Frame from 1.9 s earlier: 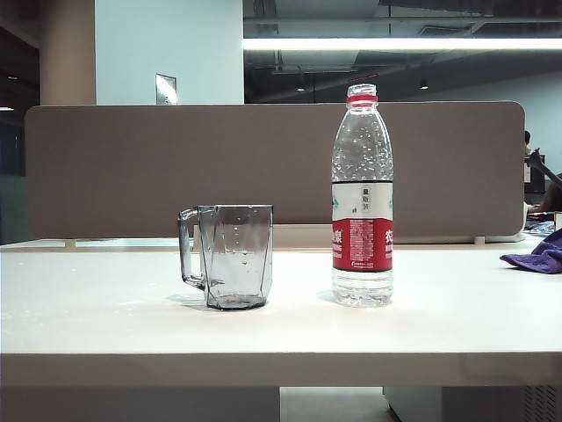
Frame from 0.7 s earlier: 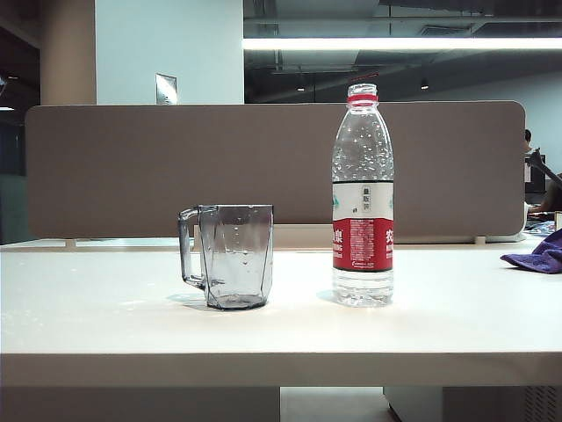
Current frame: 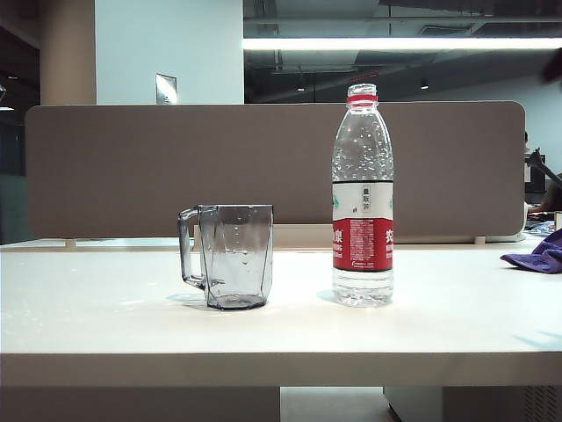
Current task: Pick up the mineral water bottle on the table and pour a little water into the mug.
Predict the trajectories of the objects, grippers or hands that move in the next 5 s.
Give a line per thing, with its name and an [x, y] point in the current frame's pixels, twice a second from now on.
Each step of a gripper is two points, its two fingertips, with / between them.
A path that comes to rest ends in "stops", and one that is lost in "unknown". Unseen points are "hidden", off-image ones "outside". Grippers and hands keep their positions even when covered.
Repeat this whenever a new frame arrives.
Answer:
clear water bottle with red label: [363, 198] [363, 198] [363, 198] [363, 198] [363, 198] [363, 198] [363, 198] [364, 198] [364, 196] [357, 172] [355, 156]
robot's right gripper: [545, 69]/outside [475, 163]/[498, 170] [386, 233]/[430, 233] [375, 236]/[439, 234] [353, 227]/[415, 234] [326, 226]/[383, 234] [325, 219]/[381, 227] [329, 231]/[375, 237] [335, 232]/[369, 234] [340, 216]/[368, 202] [372, 192]/[386, 165]

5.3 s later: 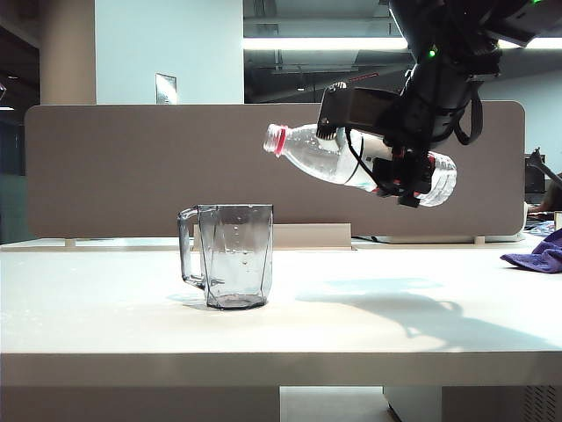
clear water bottle with red label: [362, 161] [347, 156] [339, 154] [339, 157] [340, 157] [341, 157] [331, 164] [329, 179] [342, 198] [334, 198] [331, 198]
robot's right gripper: [381, 193]/[385, 162] [369, 183]/[368, 150] [363, 178]/[356, 144] [365, 178]/[356, 144] [369, 178]/[359, 144] [370, 178]/[362, 144] [328, 191]/[349, 170] [316, 217]/[350, 215] [312, 232]/[351, 237] [314, 235]/[374, 244] [458, 209]/[460, 209]

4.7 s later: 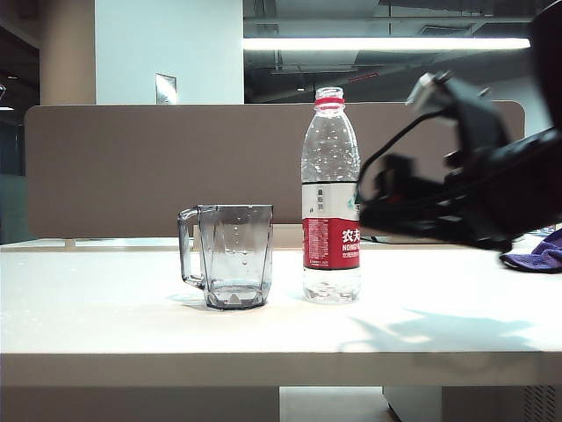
robot's right gripper: [359, 219]/[413, 228] [475, 221]/[477, 222] outside outside outside outside stops

